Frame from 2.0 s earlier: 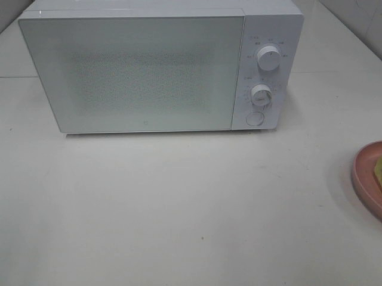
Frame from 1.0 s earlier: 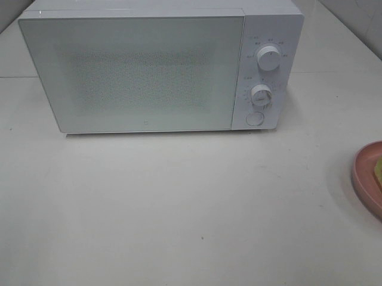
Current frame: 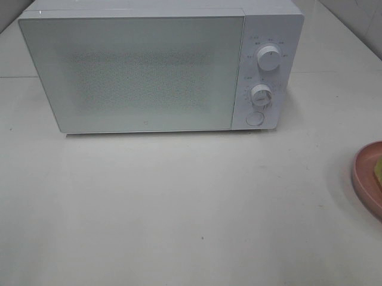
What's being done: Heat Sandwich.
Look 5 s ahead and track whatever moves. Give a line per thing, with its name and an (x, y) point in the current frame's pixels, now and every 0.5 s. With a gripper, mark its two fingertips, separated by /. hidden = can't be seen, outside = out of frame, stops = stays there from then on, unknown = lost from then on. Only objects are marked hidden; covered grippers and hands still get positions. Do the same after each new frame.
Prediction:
black robot gripper: outside outside (360, 60)/(365, 59) (328, 58)/(333, 56) (297, 68)/(302, 67) (281, 96)/(286, 95) (269, 114)/(274, 113) (269, 115)/(274, 113) (278, 110)/(280, 106) (284, 120)/(285, 116) (279, 133)/(279, 129)

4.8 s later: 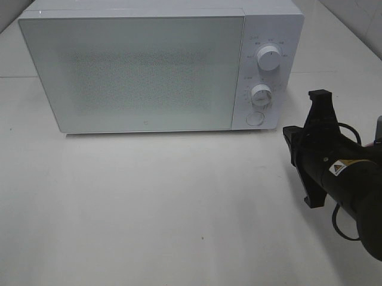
white microwave door: (138, 74) (138, 74) (138, 74) (138, 74) (138, 74) (138, 74) (138, 80) (116, 112) (89, 135) (78, 142) (78, 142)
black robot gripper: (284, 132)/(285, 128) (270, 134)/(271, 130) (259, 134)/(259, 131) (256, 127)/(257, 123) (252, 122)/(252, 118) (252, 122)/(253, 118) (252, 120)/(253, 117) (252, 120)/(252, 116) (252, 120)/(252, 116) (252, 120)/(253, 116) (257, 123)/(258, 119)

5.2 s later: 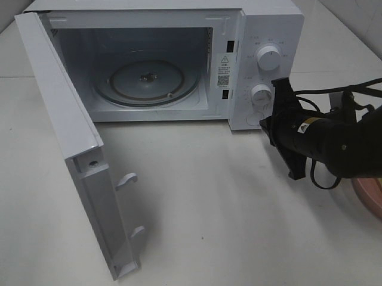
black robot gripper: (261, 125)/(261, 121) (263, 135)/(264, 132) (270, 163)/(273, 160) (291, 194)/(296, 192) (312, 187)/(330, 180) (334, 181)/(364, 169) (337, 186)/(374, 174) (333, 201)/(378, 187) (331, 204)/(378, 191) (340, 205)/(372, 194) (348, 204)/(370, 194)

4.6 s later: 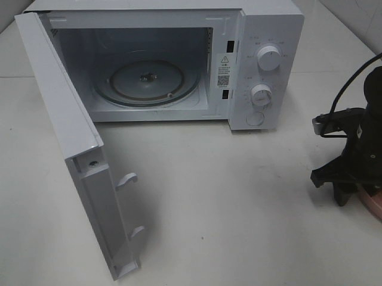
pink plate with sandwich: (379, 179) (379, 179) (379, 179) hidden hidden hidden hidden (375, 172) (361, 174) (339, 179) (315, 181)
black robot gripper: (341, 205)/(371, 194) (350, 204)/(369, 195) (358, 203)/(367, 195) (373, 196)/(377, 190) (378, 198)/(381, 192) (375, 203)/(378, 196) (369, 207)/(372, 198) (362, 212)/(365, 200) (349, 217)/(352, 203) (330, 222)/(333, 204) (313, 222)/(316, 198)

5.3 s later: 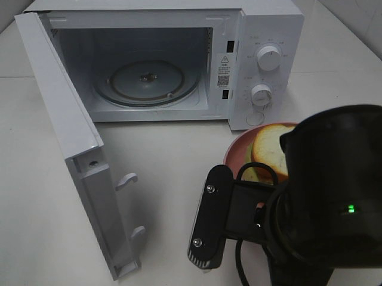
pink plate with sandwich: (300, 182) (273, 176) (234, 177) (232, 164) (223, 150) (206, 128) (199, 127) (189, 123) (177, 117) (163, 105) (152, 96)
black robot gripper: (303, 217)/(306, 188) (281, 200)/(284, 167) (251, 194)/(249, 161) (248, 177)/(246, 144) (242, 157)/(240, 126) (232, 134)/(230, 105) (227, 132)/(225, 104) (217, 126)/(215, 100) (205, 119)/(202, 94) (188, 106)/(185, 82) (173, 96)/(170, 74)

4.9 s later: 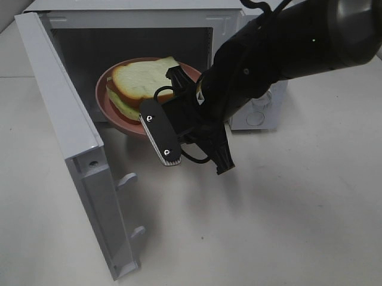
pink plate with sandwich: (153, 97) (149, 94) (146, 89) (145, 81) (151, 78) stops
black robot gripper: (175, 97)/(172, 74) (168, 92)/(165, 71) (161, 86)/(158, 66) (157, 78)/(155, 62) (160, 78)/(159, 62) (161, 82)/(159, 61) (160, 87)/(159, 61) (160, 93)/(158, 60) (162, 96)/(160, 57) (166, 100)/(164, 55) (178, 110)/(178, 54)

